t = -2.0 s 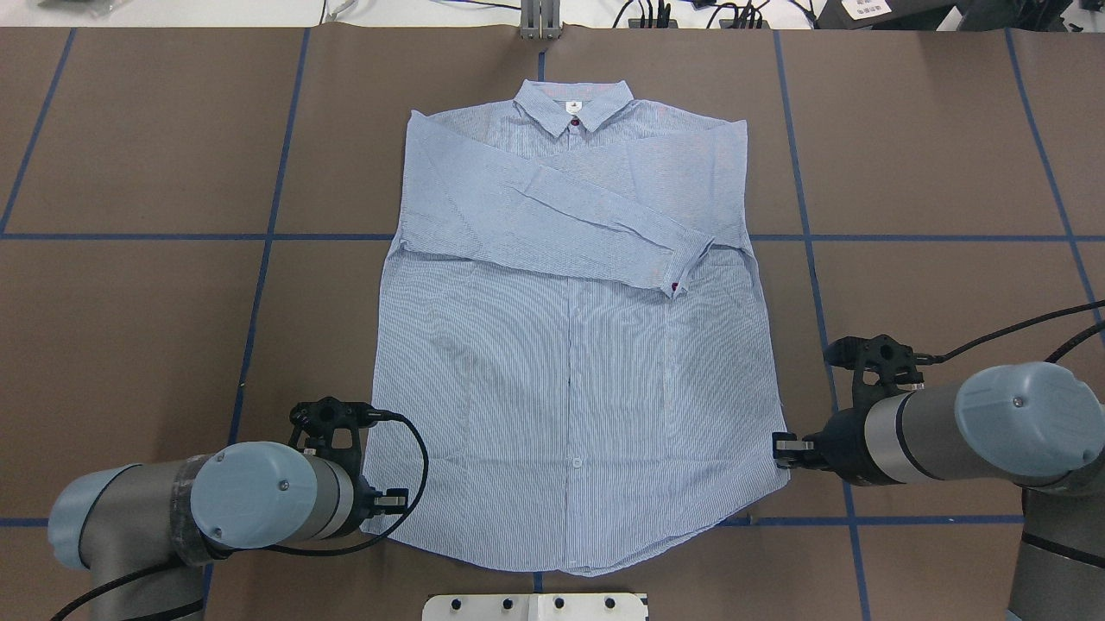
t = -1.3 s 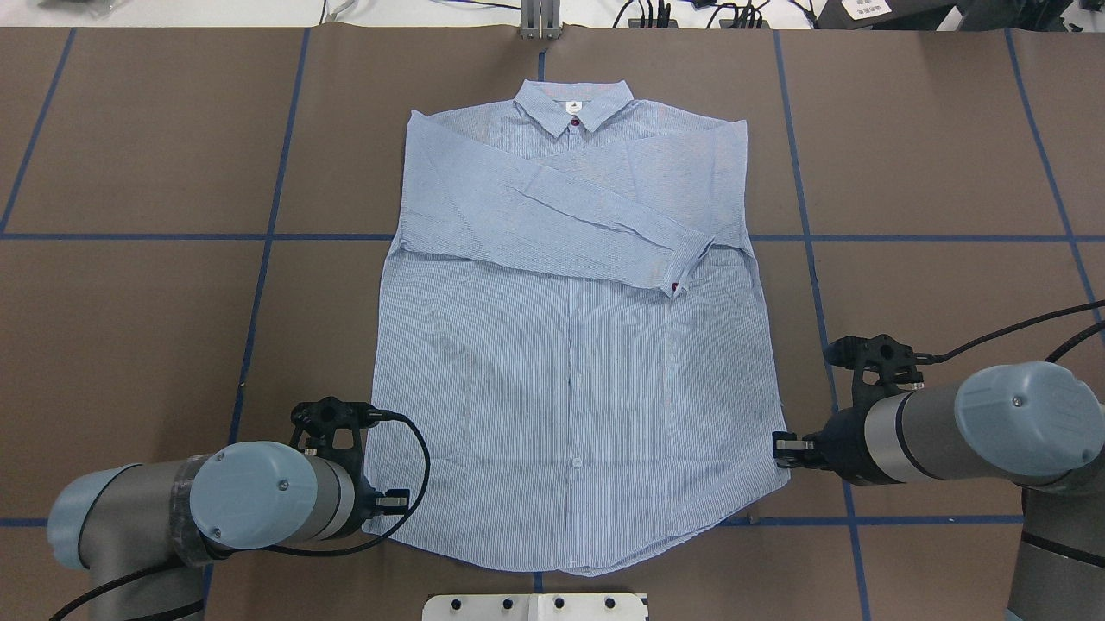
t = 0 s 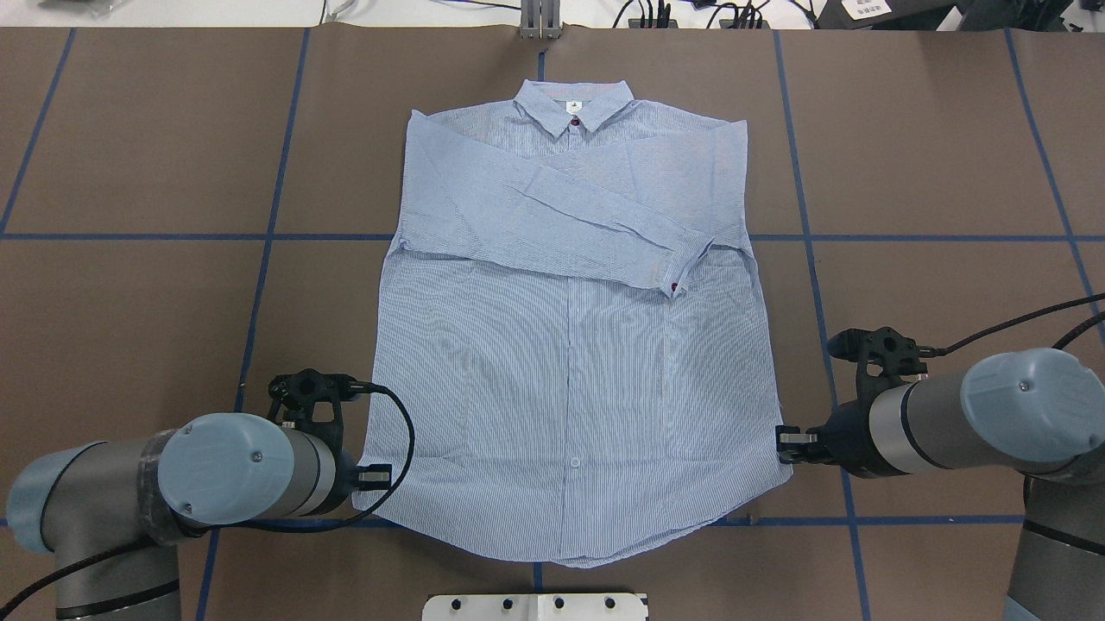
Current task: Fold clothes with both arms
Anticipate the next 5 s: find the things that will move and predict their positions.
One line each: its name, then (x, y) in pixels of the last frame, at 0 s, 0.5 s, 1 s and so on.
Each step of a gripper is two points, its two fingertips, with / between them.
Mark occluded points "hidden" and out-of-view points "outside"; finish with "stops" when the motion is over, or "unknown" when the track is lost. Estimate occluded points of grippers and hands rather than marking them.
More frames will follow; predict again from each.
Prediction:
light blue striped shirt: (573, 335) (569, 338) (568, 337) (568, 335) (568, 333) (568, 333) (568, 345) (570, 367) (573, 393) (573, 405) (563, 369)
robot's left gripper: (359, 481)/(359, 481) (339, 494)/(339, 494) (331, 503)/(332, 503) (332, 504)/(332, 504) (333, 504)/(333, 504) (336, 502)/(336, 502) (336, 512)/(337, 512) (318, 540)/(319, 540) (314, 580)/(314, 580) (317, 602)/(318, 602) (327, 528)/(327, 528)
robot's right gripper: (783, 455)/(783, 455) (780, 461)/(781, 462) (792, 452)/(793, 452) (802, 439)/(803, 439) (804, 436)/(804, 436) (807, 432)/(807, 433) (822, 428)/(822, 428) (860, 454)/(861, 454) (882, 490)/(882, 490) (882, 489)/(882, 490) (850, 413)/(850, 413)

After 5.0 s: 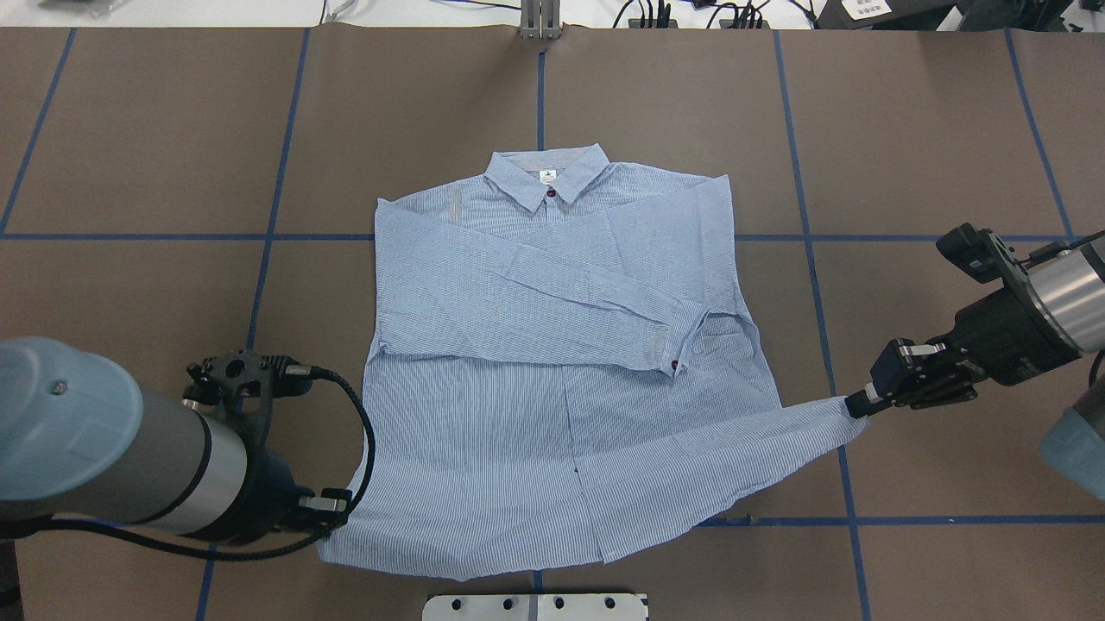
light blue striped shirt: (563, 367) (562, 312) (559, 291) (560, 285) (561, 280) (560, 276) stops
robot's left gripper: (327, 524)/(327, 524) (342, 398)/(342, 398) (334, 307)/(335, 307) (360, 261)/(361, 261) (357, 217)/(358, 217) (358, 200)/(358, 200) (356, 202)/(356, 202) (354, 203)/(355, 203) (340, 199)/(374, 194) (321, 188)/(379, 178) (322, 188)/(381, 175)
robot's right gripper: (848, 410)/(849, 410) (822, 322)/(822, 322) (792, 242)/(792, 242) (768, 197)/(769, 197) (756, 177)/(756, 177) (758, 175)/(758, 175) (743, 169)/(743, 169) (737, 170)/(738, 170) (717, 162)/(756, 183) (724, 213)/(772, 236) (733, 289)/(783, 308)

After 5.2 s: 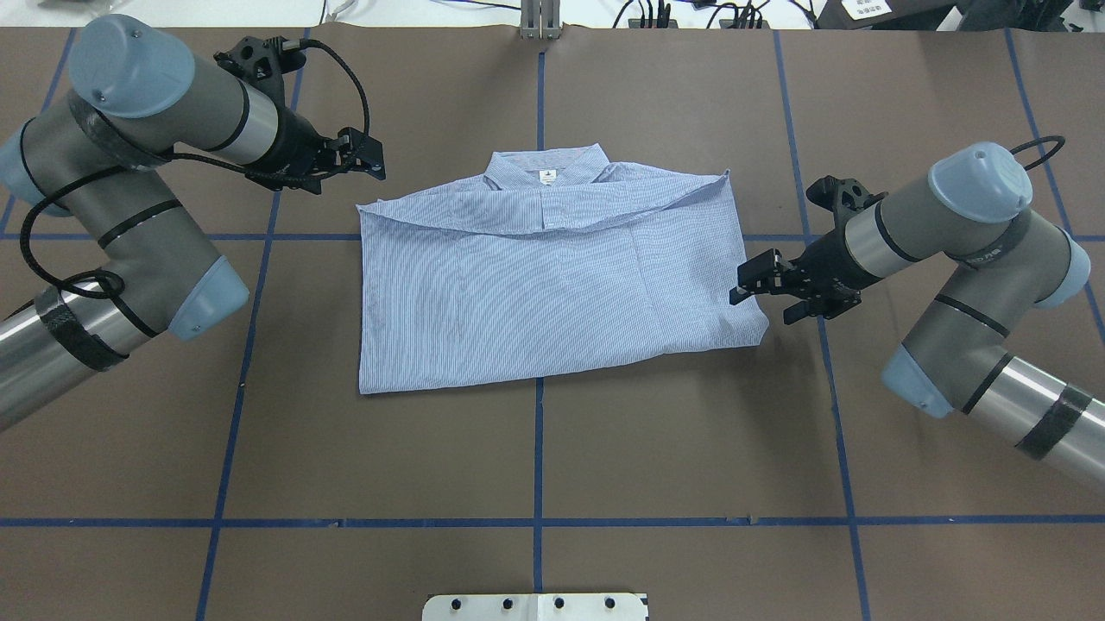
light blue striped shirt: (554, 273) (554, 273) (554, 273) (554, 273) (554, 273) (554, 273) (556, 273) (559, 275) (606, 329) (648, 384) (675, 420)
robot's right gripper: (732, 302)/(782, 320) (730, 321)/(777, 337) (732, 319)/(766, 331) (737, 309)/(772, 321) (732, 320)/(766, 330) (750, 321)/(751, 322) (750, 318)/(752, 319) (758, 334)/(759, 334) (794, 434)/(794, 434) (842, 560)/(843, 560) (862, 595)/(880, 595)

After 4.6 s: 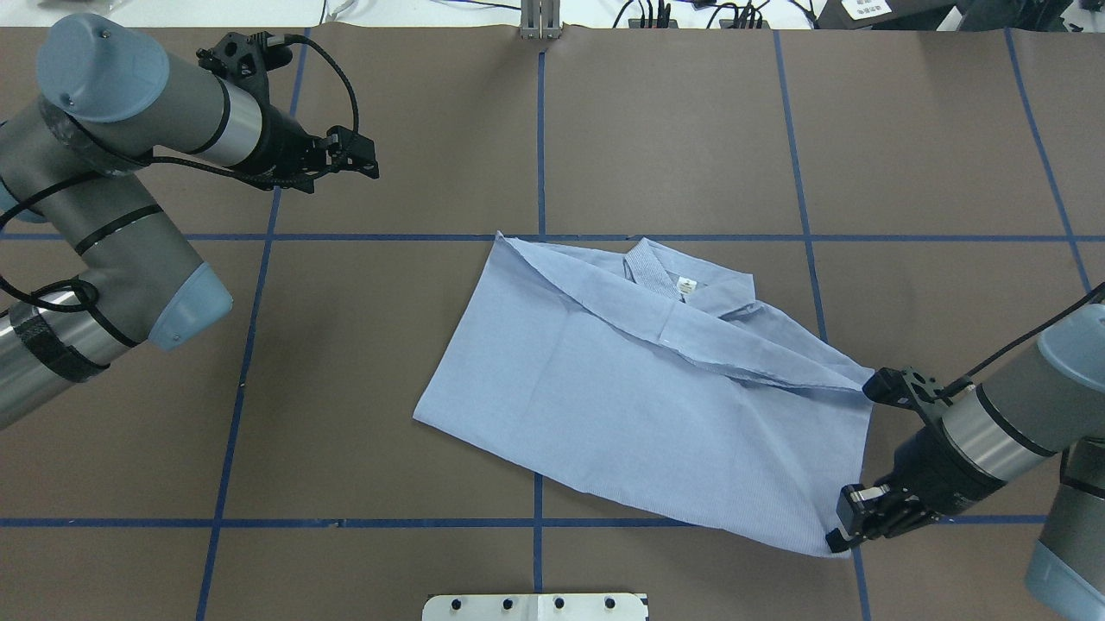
light blue striped shirt: (654, 393) (681, 427) (684, 431) (684, 431) (684, 431) (684, 431) (684, 431) (684, 431) (682, 429) (664, 415) (623, 386)
robot's left gripper: (316, 185)/(375, 172) (320, 194)/(380, 181) (371, 311)/(431, 293) (424, 425)/(482, 395) (423, 463)/(480, 434) (428, 463)/(478, 438) (432, 457)/(475, 435) (442, 453)/(467, 440) (456, 444)/(456, 444) (429, 368)/(429, 368) (431, 253)/(432, 253)
robot's right gripper: (855, 577)/(856, 577) (855, 583)/(884, 584) (854, 410)/(900, 423) (870, 317)/(912, 336) (872, 308)/(915, 327) stops

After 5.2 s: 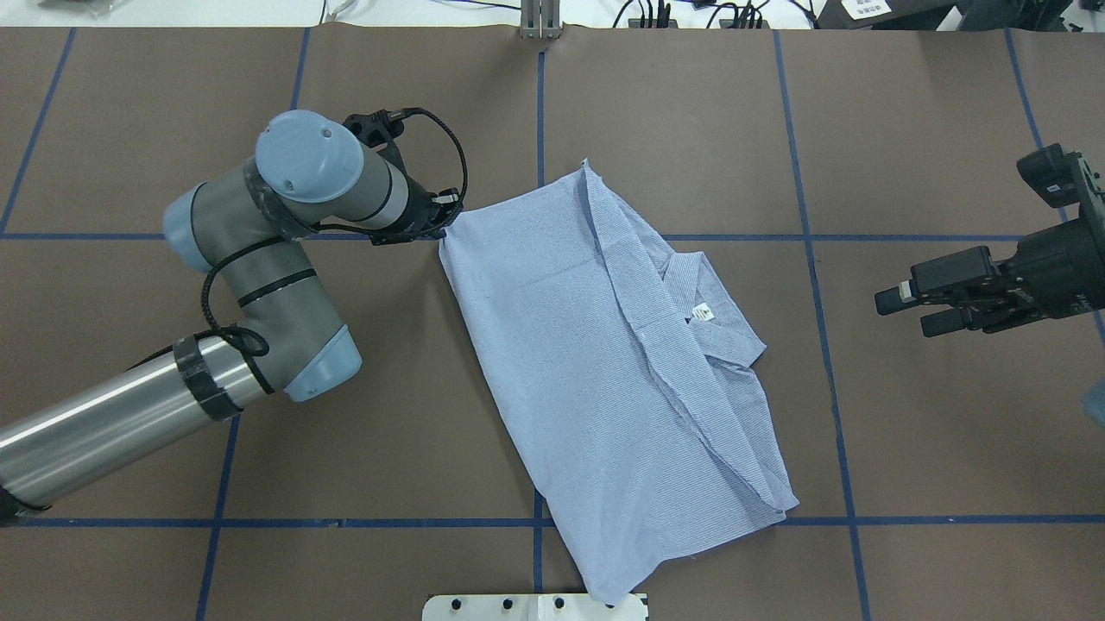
light blue striped shirt: (610, 376) (583, 332) (580, 314) stops
robot's left gripper: (441, 228)/(442, 228) (447, 168)/(447, 168) (464, 138)/(464, 138) (464, 130)/(469, 128) (417, 127)/(466, 107) (341, 153)/(394, 136) (292, 169)/(348, 158) (291, 174)/(347, 162) (295, 175)/(350, 163) stops
robot's right gripper: (876, 307)/(919, 327) (874, 306)/(917, 326) (872, 305)/(915, 325) (856, 305)/(900, 324) (789, 286)/(840, 304) (678, 289)/(743, 293) (601, 305)/(666, 296) (594, 315)/(656, 303) (597, 327)/(658, 312) (601, 334)/(661, 318) (602, 342)/(662, 325)

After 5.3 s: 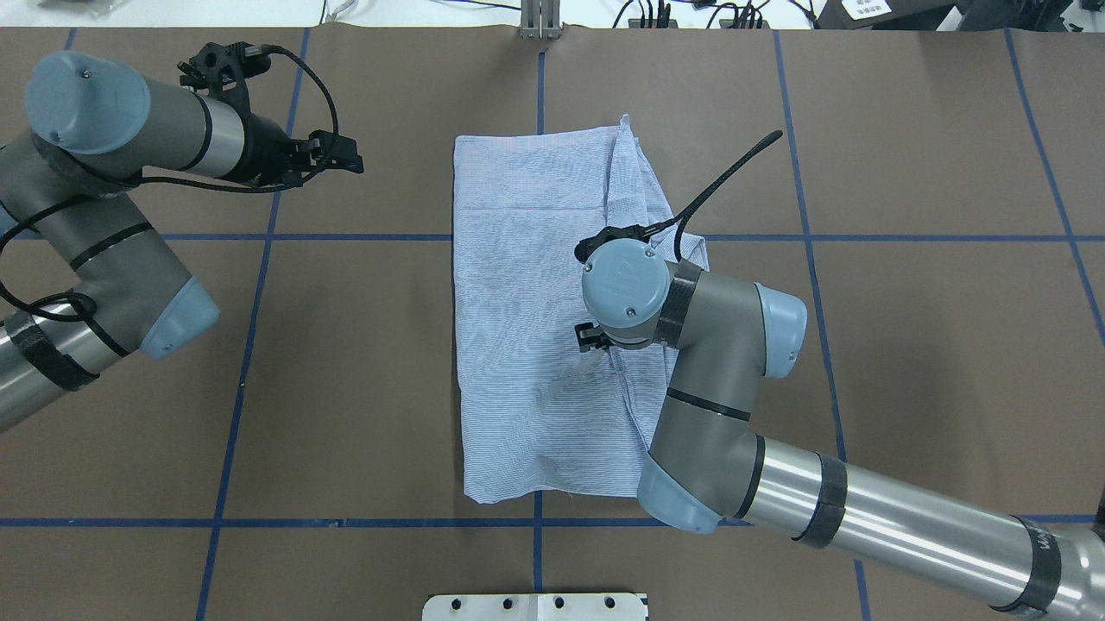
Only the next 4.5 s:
robot's left gripper: (305, 179)/(360, 168) (313, 186)/(368, 173) (316, 188)/(371, 174) (327, 194)/(382, 178) (337, 196)/(392, 180) (340, 194)/(395, 177) (374, 235)/(431, 218) (426, 328)/(487, 310) (449, 406)/(508, 392) (453, 444)/(507, 434)
robot's right gripper: (607, 343)/(666, 327) (620, 337)/(679, 319) (652, 330)/(712, 310) (710, 320)/(771, 298) (712, 290)/(773, 265) (669, 281)/(730, 256) (656, 292)/(720, 275) (663, 288)/(729, 280) stops

